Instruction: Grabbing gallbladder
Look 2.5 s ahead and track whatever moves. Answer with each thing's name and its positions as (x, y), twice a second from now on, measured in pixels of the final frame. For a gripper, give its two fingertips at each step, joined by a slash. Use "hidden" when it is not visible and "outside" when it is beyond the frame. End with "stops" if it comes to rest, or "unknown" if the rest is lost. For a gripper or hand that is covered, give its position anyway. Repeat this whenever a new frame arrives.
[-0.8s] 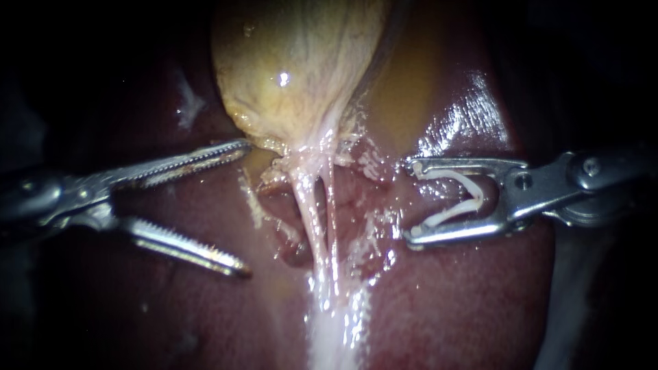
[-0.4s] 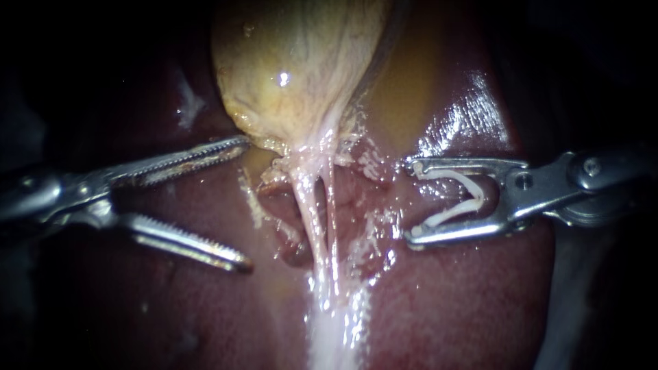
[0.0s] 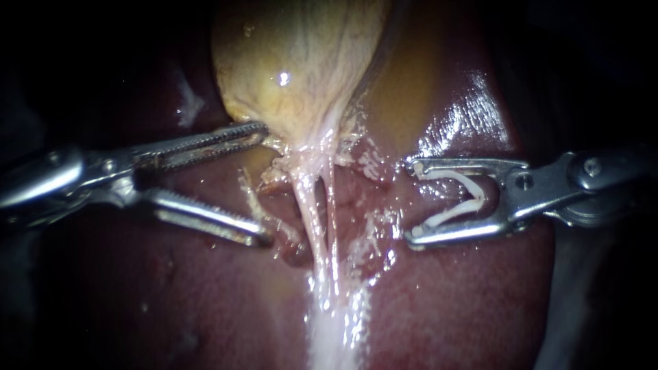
left gripper: (266, 128)/(269, 241) (292, 131)/(297, 209) (293, 141)/(296, 194) (293, 151)/(295, 180) (290, 157)/(289, 166) (267, 143)/(266, 155)

